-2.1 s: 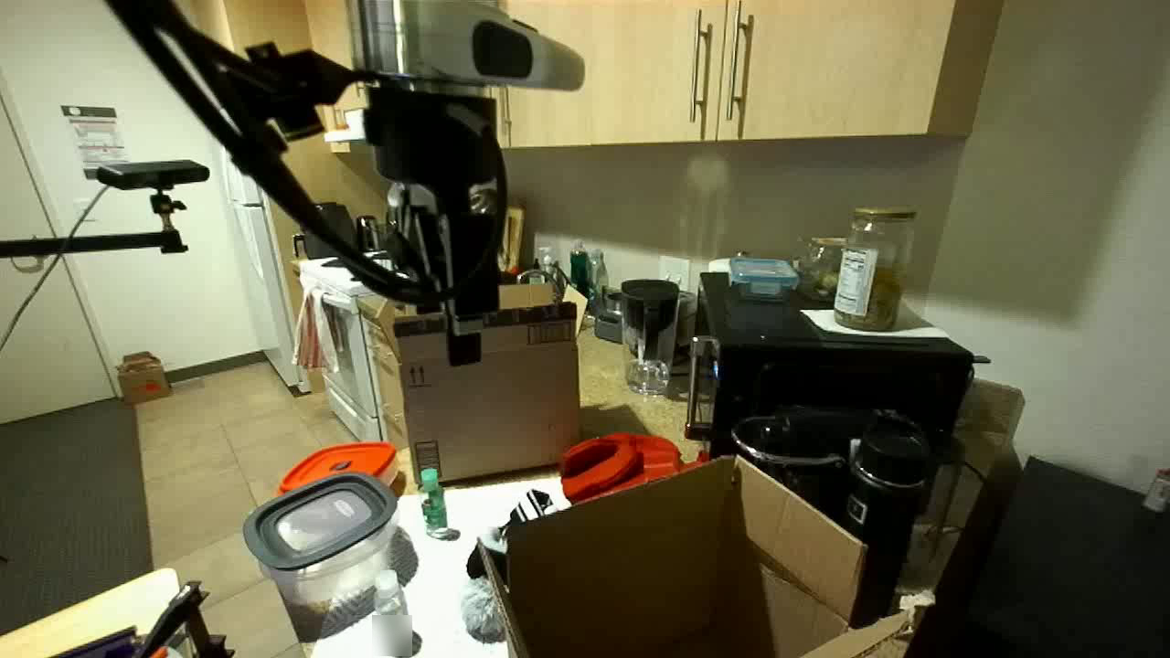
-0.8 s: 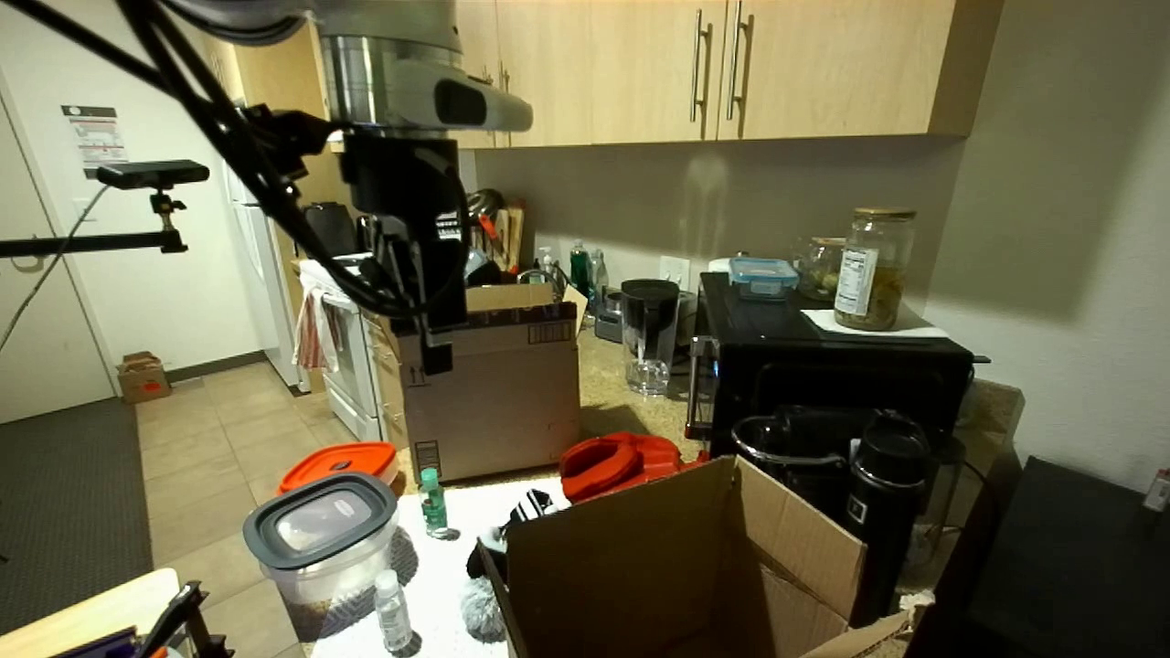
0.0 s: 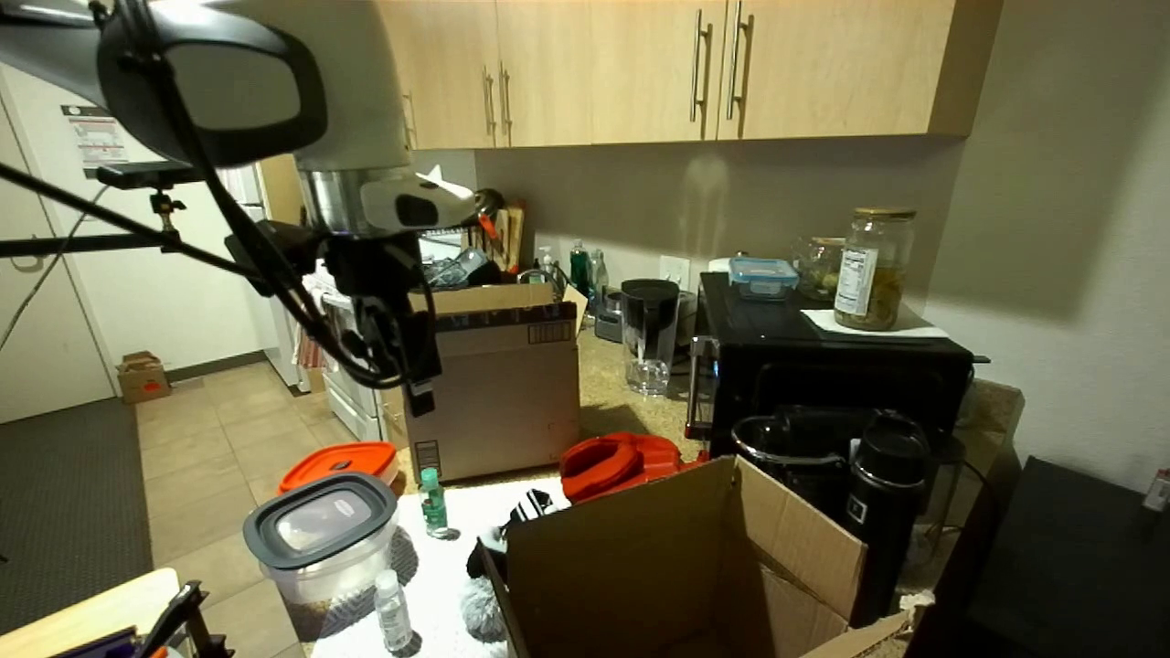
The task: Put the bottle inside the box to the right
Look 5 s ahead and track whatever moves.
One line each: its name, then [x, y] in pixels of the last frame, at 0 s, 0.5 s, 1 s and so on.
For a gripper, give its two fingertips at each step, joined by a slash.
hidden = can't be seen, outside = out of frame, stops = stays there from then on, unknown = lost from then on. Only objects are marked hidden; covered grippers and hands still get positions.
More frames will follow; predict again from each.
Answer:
gripper: [422, 413]/[391, 381] [421, 431]/[387, 402] [424, 445]/[397, 418] [430, 449]/[413, 423] [432, 473]/[420, 446] [425, 488]/[414, 459] [423, 480]/[411, 449] [432, 473]/[421, 443] [448, 483]/[439, 453] [437, 511]/[433, 480] [436, 515]/[432, 483]

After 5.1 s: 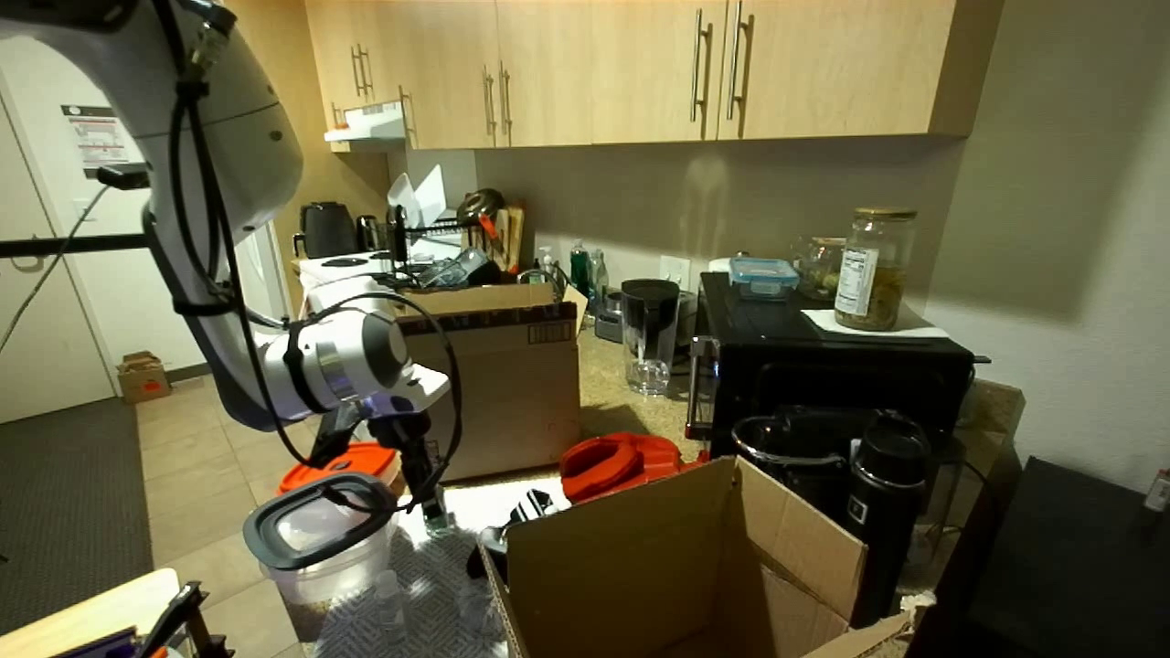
small green bottle: [433, 503] [433, 503] [432, 505] [431, 507] [429, 506] [430, 480] [441, 431] [465, 390] [495, 361] [523, 338] [554, 327]
gripper: [436, 515]/[432, 483] [434, 517]/[430, 486] [435, 517]/[432, 491] [436, 512]/[434, 501] [436, 511]/[434, 501] [435, 481]/[433, 471] [451, 424]/[448, 417] [470, 370]/[465, 365] [498, 342]/[494, 337] [530, 322]/[525, 317] [556, 313]/[552, 308]

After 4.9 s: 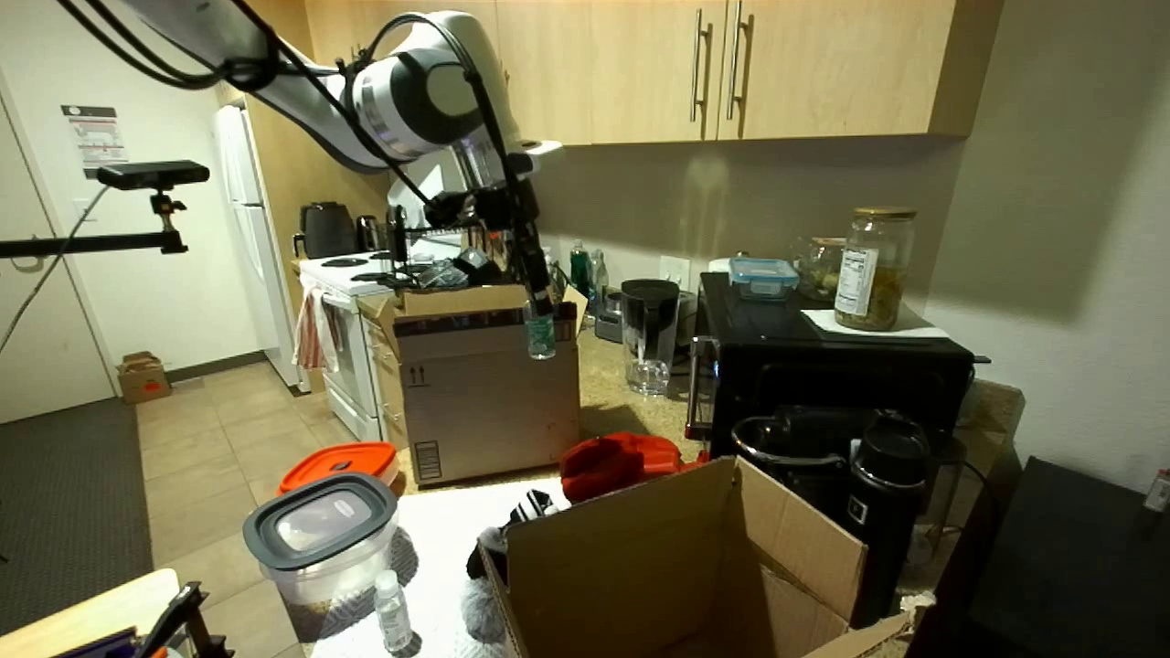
small green bottle: [539, 327] [594, 326] [649, 333] [683, 362] [718, 389] [744, 406] hidden hidden hidden hidden hidden
gripper: [546, 314]/[541, 309] [600, 312]/[595, 308] [658, 314]/[653, 310] [689, 338]/[685, 333] [732, 370]/[728, 364] [767, 394]/[761, 384] [767, 383]/[754, 366] [671, 379]/[652, 365] [557, 402]/[532, 388] [495, 442]/[463, 424] [453, 503]/[418, 472]

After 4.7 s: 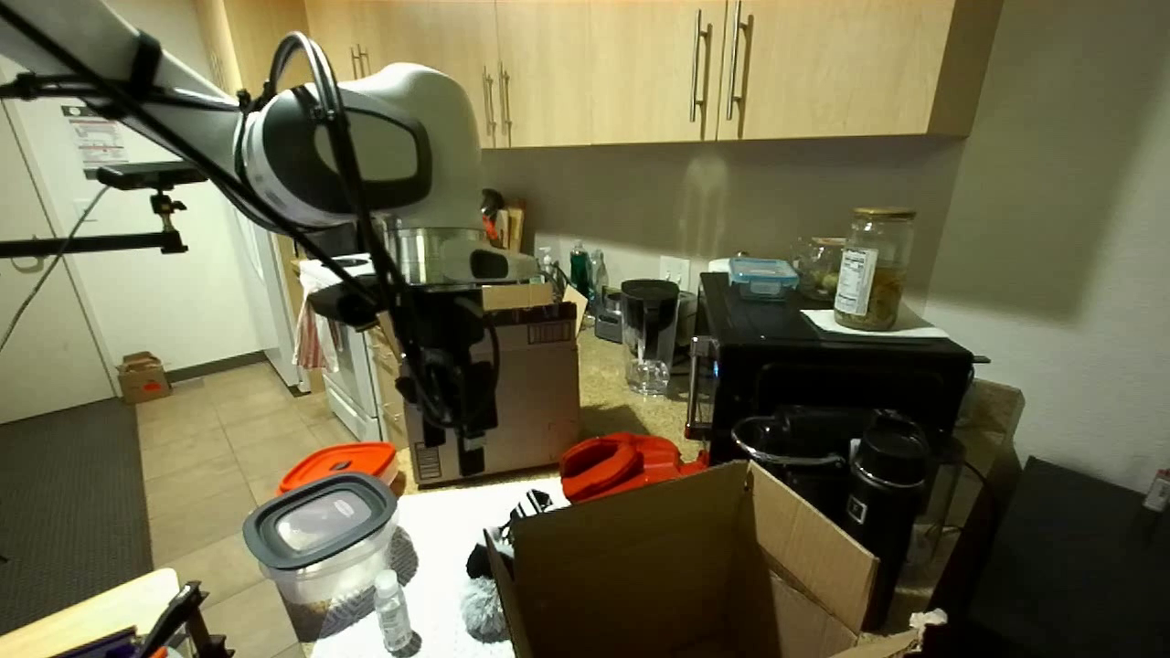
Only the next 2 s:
gripper: [473, 472]/[439, 447] [440, 520]/[404, 485] [438, 503]/[400, 470] stops

